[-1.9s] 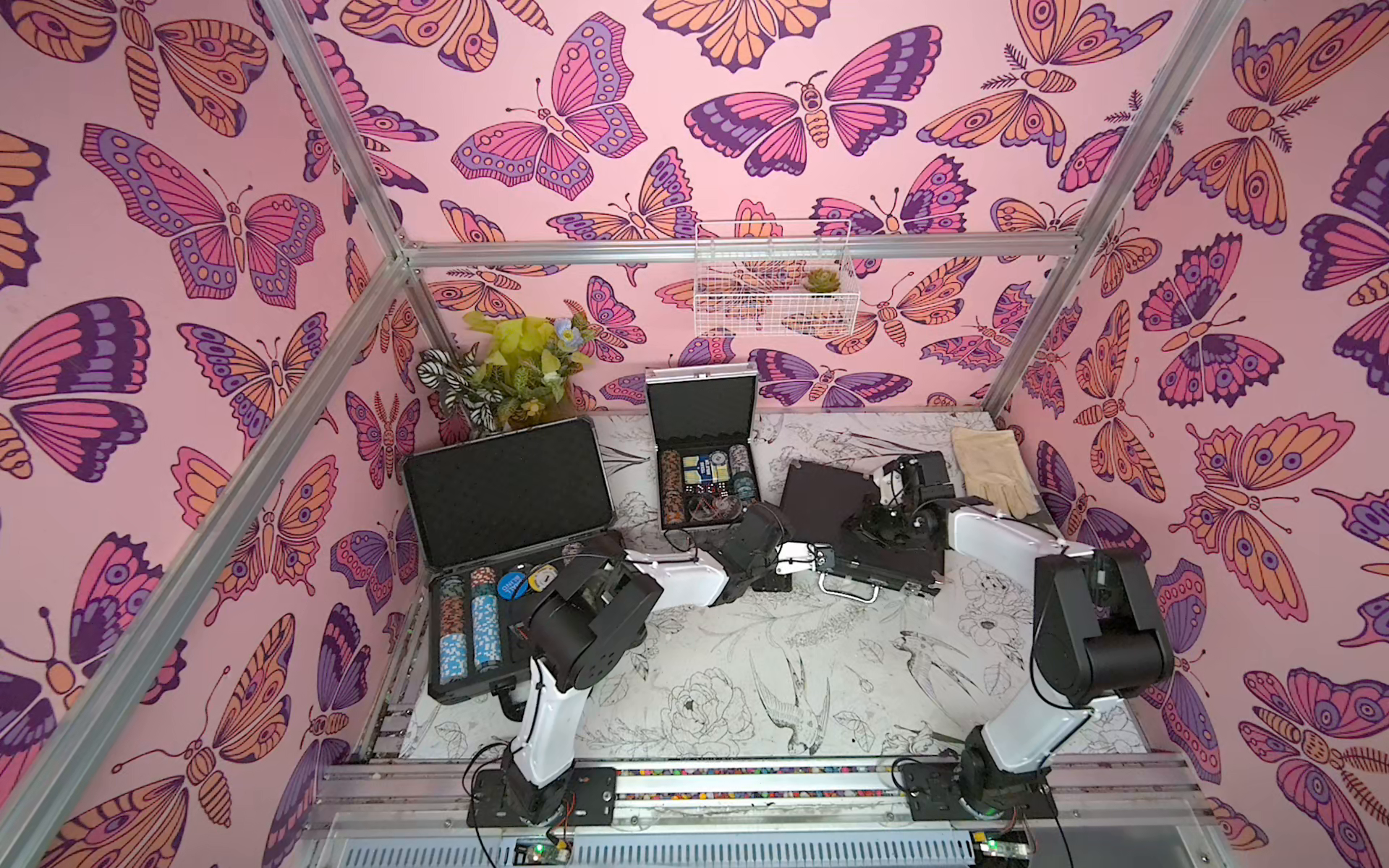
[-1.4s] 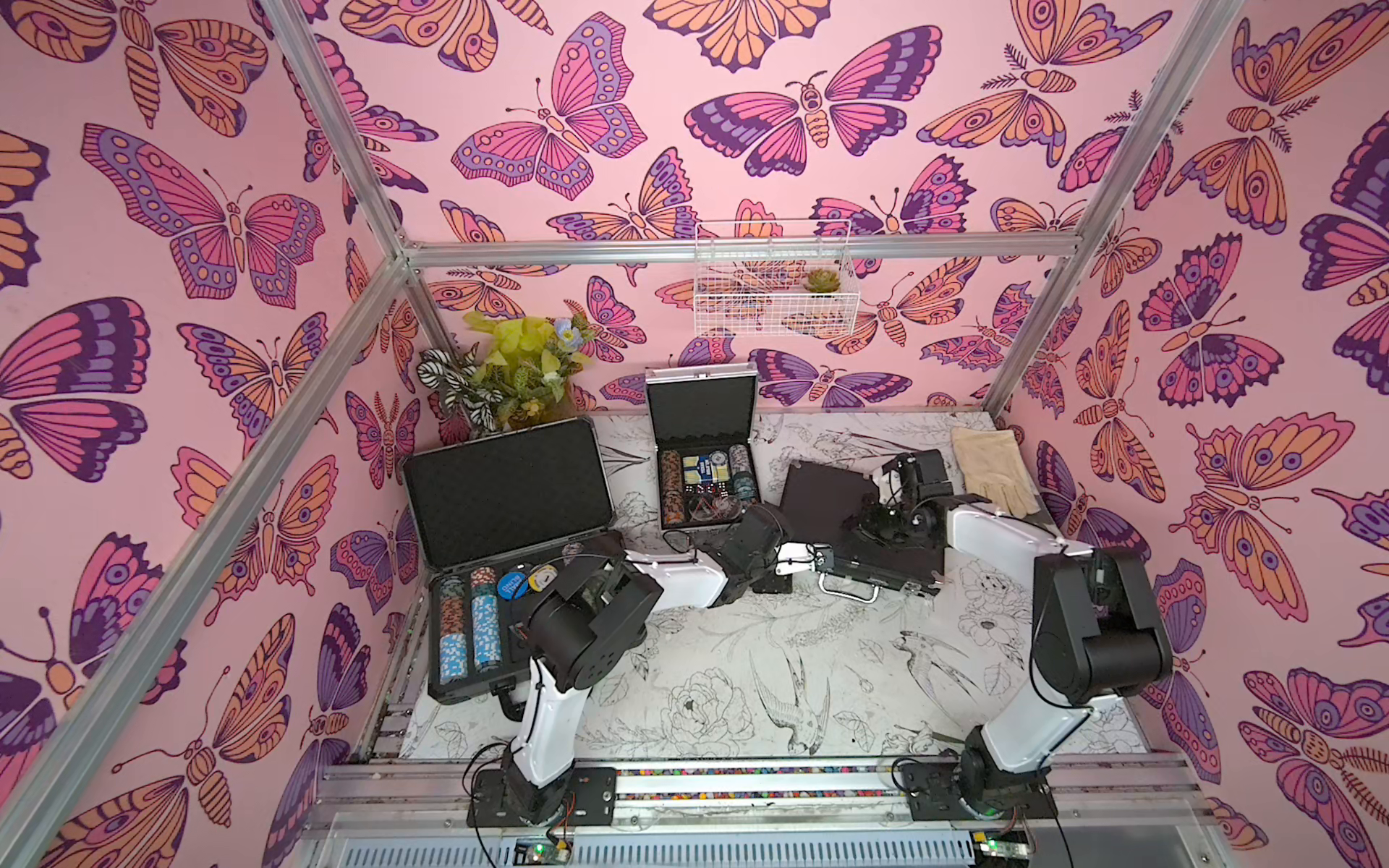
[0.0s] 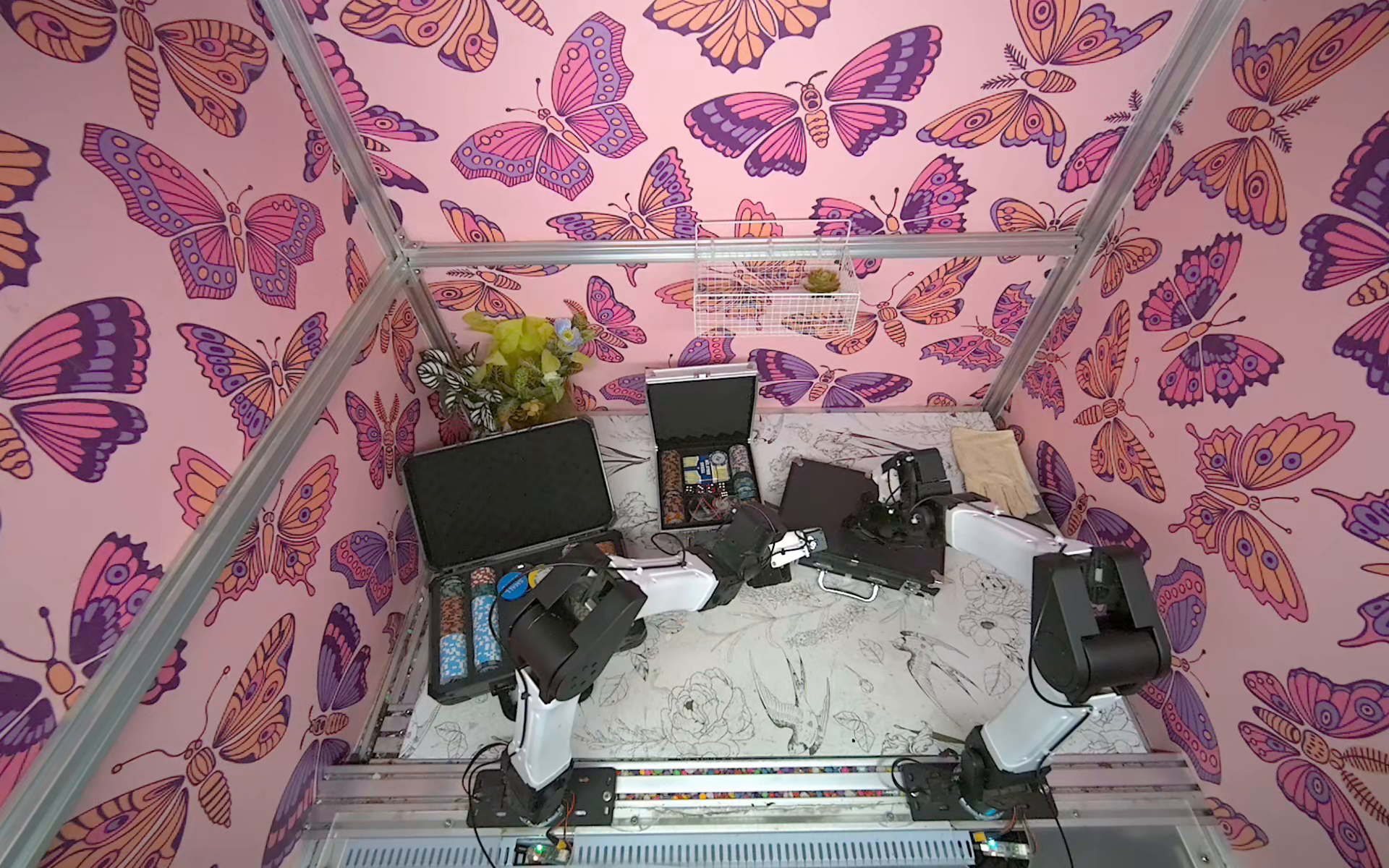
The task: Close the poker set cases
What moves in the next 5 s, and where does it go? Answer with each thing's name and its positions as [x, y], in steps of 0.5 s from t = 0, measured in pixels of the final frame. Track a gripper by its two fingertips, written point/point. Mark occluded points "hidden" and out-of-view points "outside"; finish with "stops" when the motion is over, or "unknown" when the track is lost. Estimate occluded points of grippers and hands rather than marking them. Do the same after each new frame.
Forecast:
robot's left gripper: [777, 522]/[788, 560] [778, 524]/[788, 558] [773, 507]/[795, 547] [757, 510]/[791, 520] [765, 536]/[797, 541] [767, 539]/[798, 544] stops
robot's right gripper: [841, 526]/[845, 528] [842, 526]/[846, 528] [841, 526]/[854, 535] [887, 527]/[909, 542] [917, 546]/[942, 564] [920, 538]/[945, 556] [926, 539]/[951, 557] [920, 525]/[938, 539] [913, 504]/[931, 517] [910, 494]/[932, 508] [892, 545]/[911, 561]

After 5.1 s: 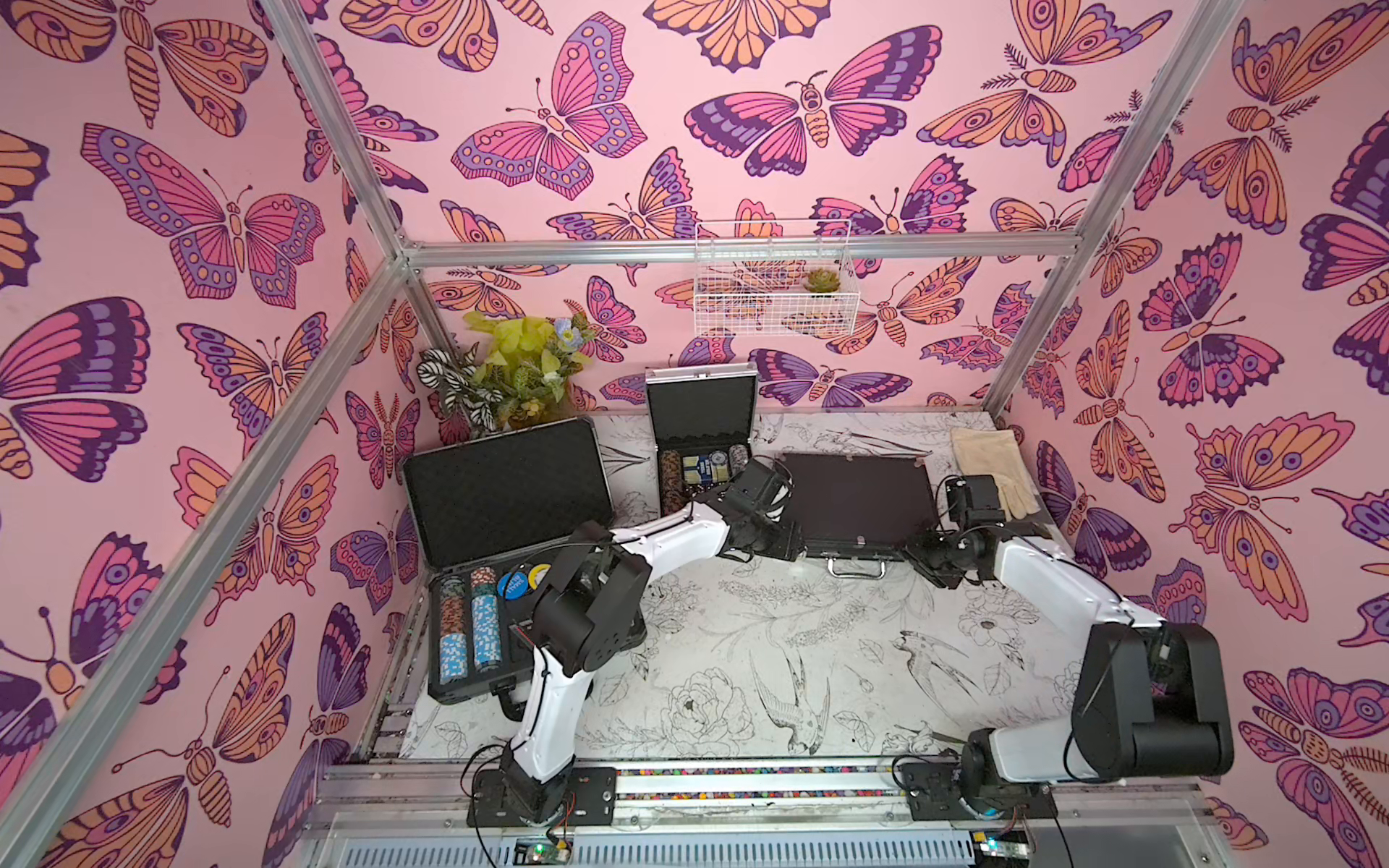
robot's right gripper: [894, 549]/[913, 566] [899, 526]/[916, 543] [897, 524]/[914, 541] [902, 539]/[920, 559] [905, 538]/[919, 558] [907, 542]/[922, 565] [904, 558]/[919, 582] [914, 526]/[930, 552] stops

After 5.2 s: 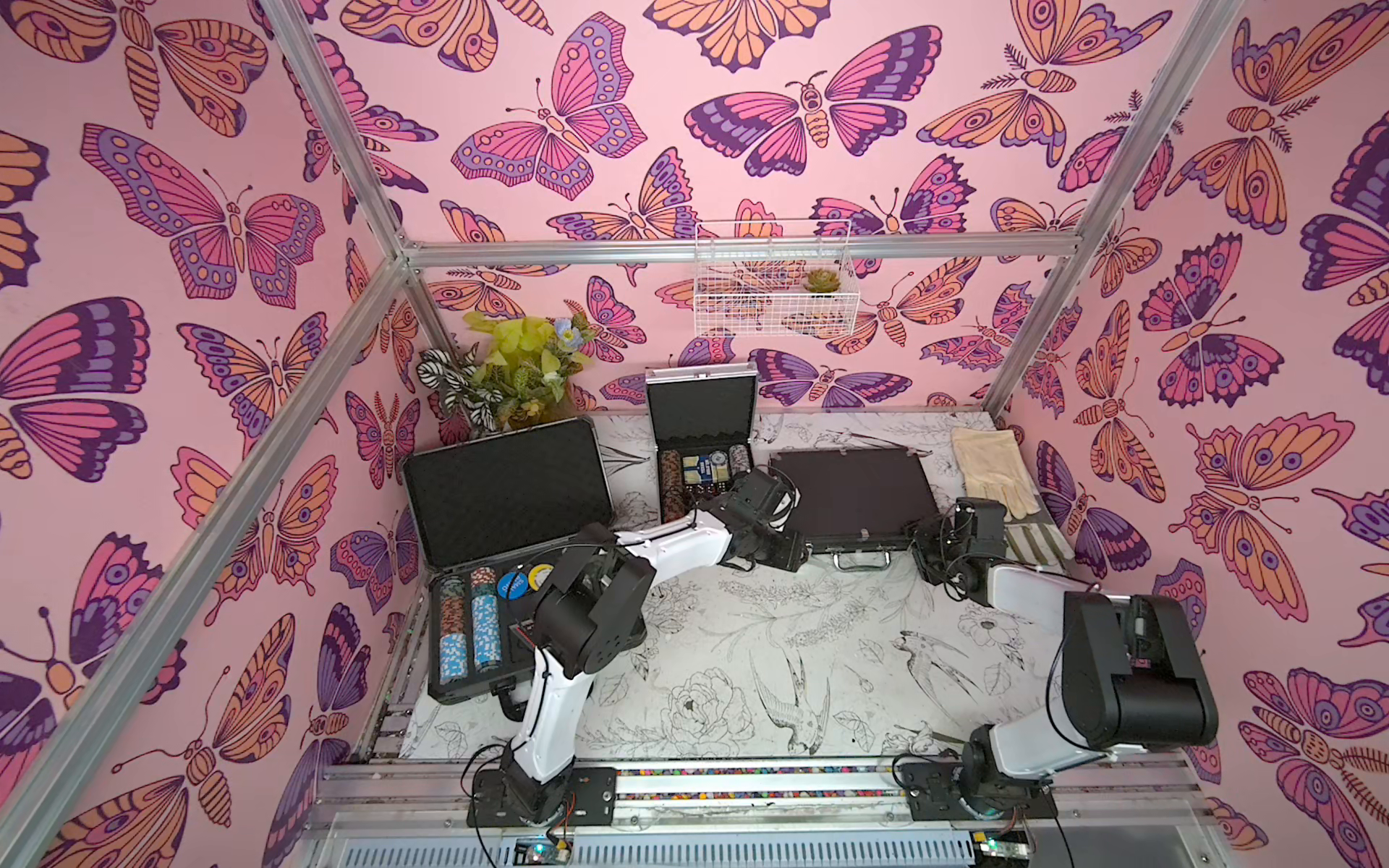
robot's left gripper: [783, 552]/[809, 558] [787, 545]/[814, 552] [801, 517]/[827, 527] stops
robot's right gripper: [904, 526]/[914, 552] [916, 537]/[929, 563] [914, 543]/[928, 570] [919, 538]/[931, 565] [917, 534]/[927, 559] [925, 500]/[937, 525] [923, 499]/[935, 527] [919, 504]/[931, 538] [908, 516]/[919, 550] stops

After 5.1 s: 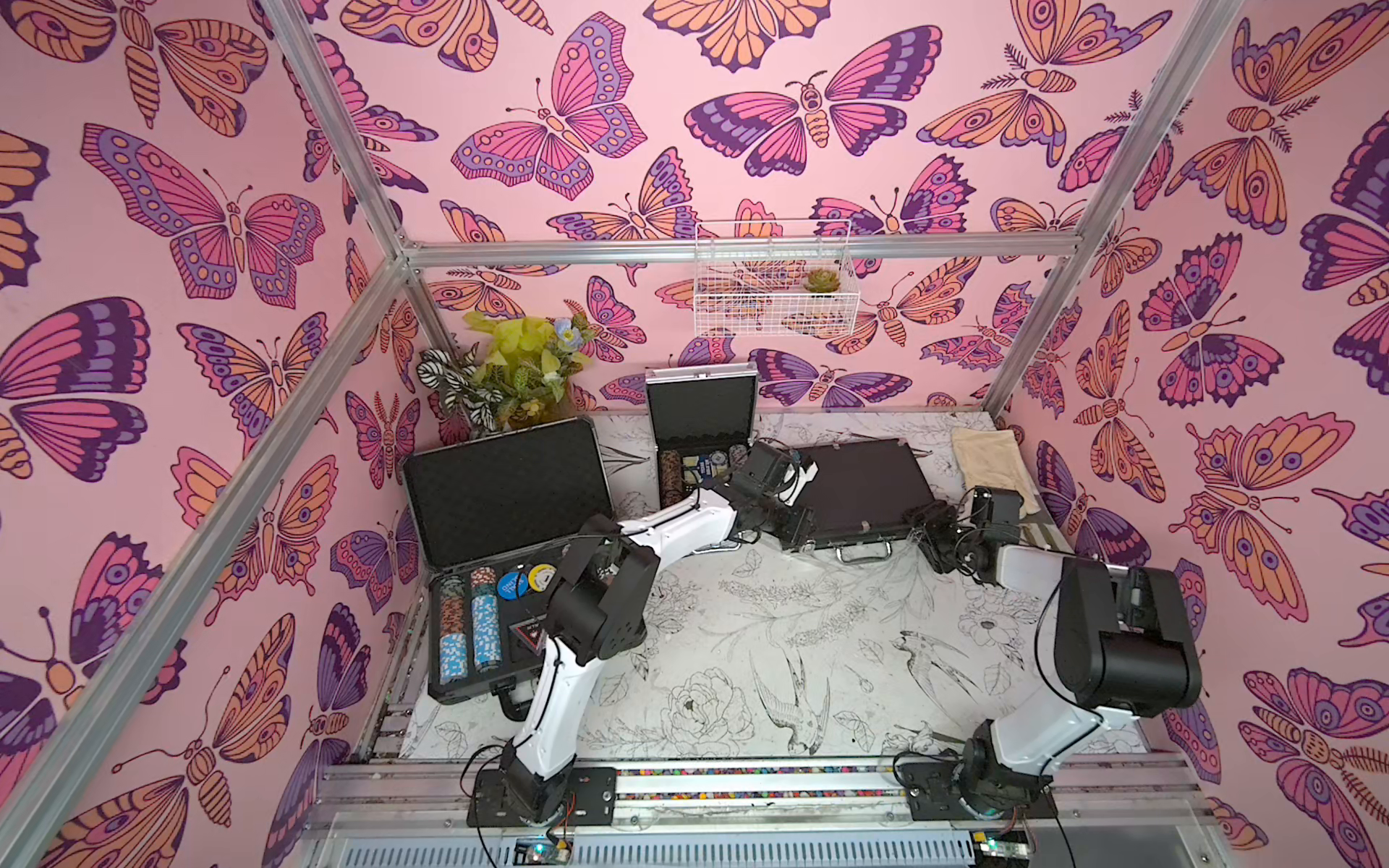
robot's right gripper: [905, 513]/[919, 543] [906, 513]/[917, 541] [904, 511]/[911, 535] [904, 512]/[911, 539] [904, 505]/[907, 526] [905, 508]/[911, 531] [901, 509]/[905, 529] [908, 508]/[914, 520] [878, 533]/[888, 540] [850, 537]/[862, 541] [835, 534]/[851, 537]

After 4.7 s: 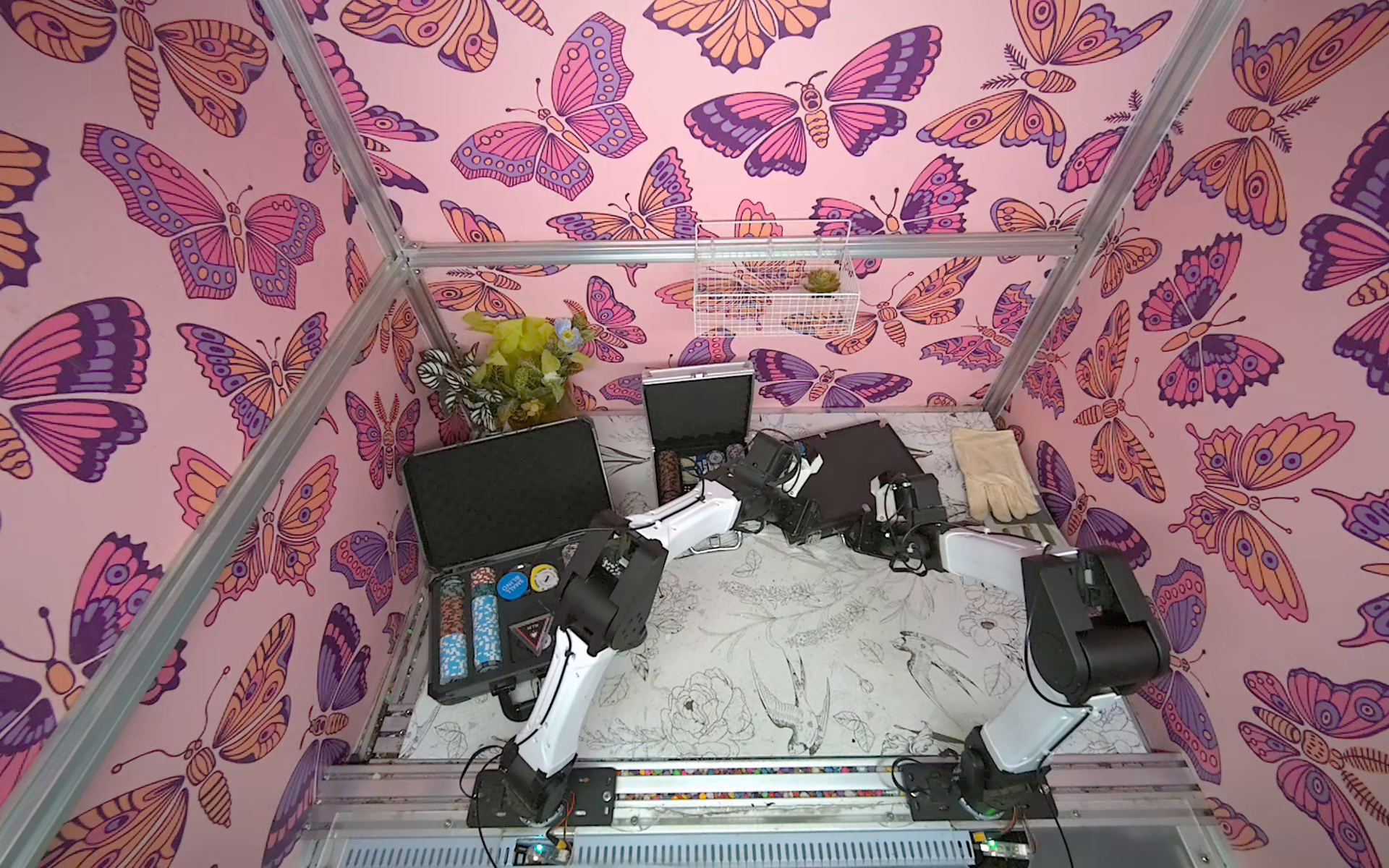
robot's right gripper: [844, 535]/[859, 538] [831, 540]/[848, 542] [834, 538]/[842, 539] [833, 539]/[841, 540] [831, 552]/[840, 553] [825, 562]/[838, 566] [867, 545]/[897, 561] [891, 533]/[917, 558] [890, 522]/[913, 551] [890, 521]/[908, 550] [893, 516]/[902, 540]

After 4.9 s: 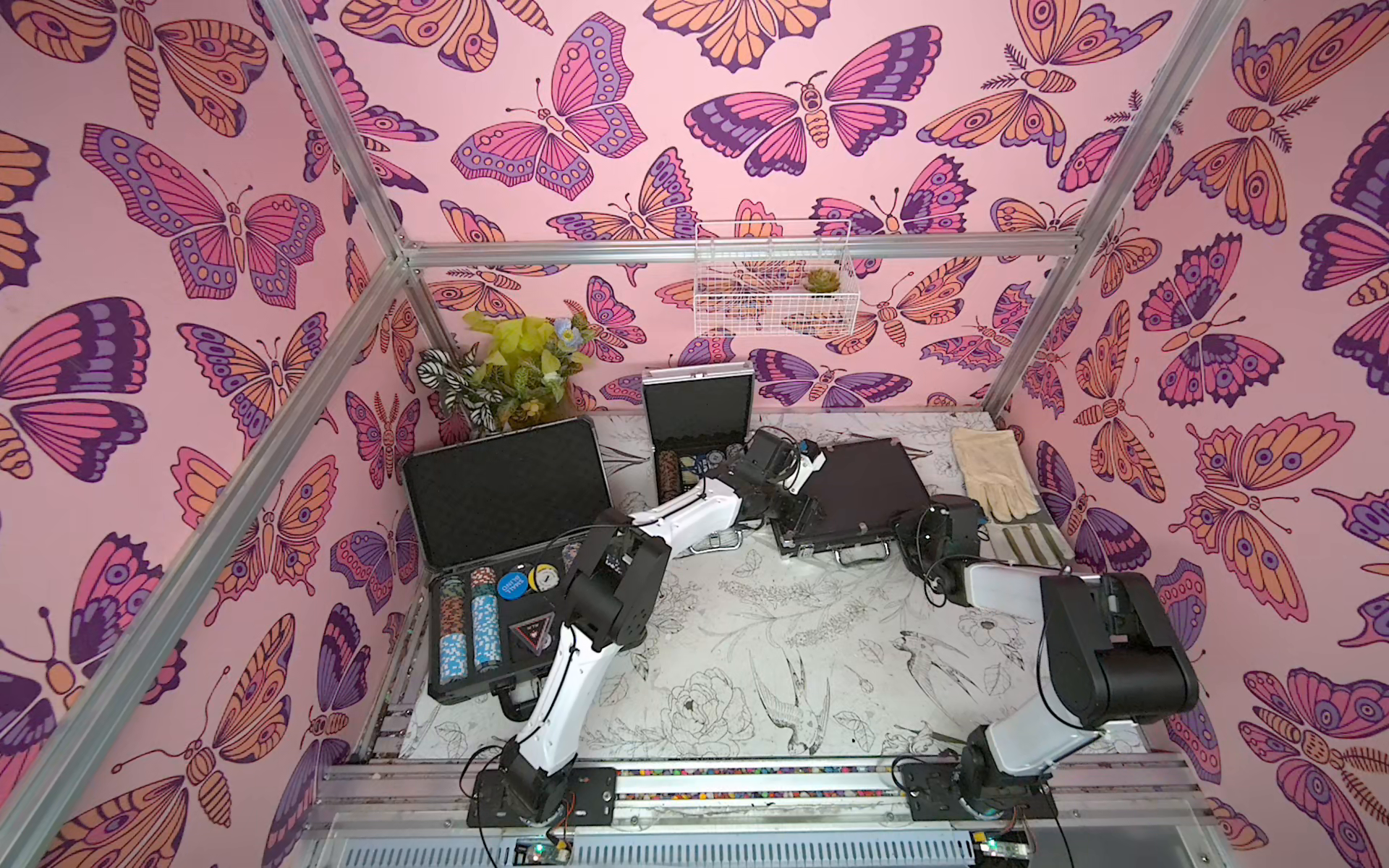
robot's left gripper: [805, 510]/[826, 521] [805, 510]/[826, 521] [805, 510]/[826, 521] [805, 510]/[826, 521] [804, 509]/[826, 520] [804, 509]/[825, 520] [802, 507]/[824, 518] [802, 506]/[824, 517] [801, 507]/[823, 518] [793, 505]/[818, 514] [777, 497]/[804, 503]
robot's right gripper: [893, 517]/[903, 541] [899, 524]/[914, 549] [903, 517]/[929, 557] [899, 510]/[918, 548] [900, 508]/[915, 540] [899, 505]/[914, 537] [901, 500]/[910, 526] [898, 507]/[913, 537] [893, 543]/[907, 560] [864, 549]/[881, 559] [834, 537]/[853, 539]

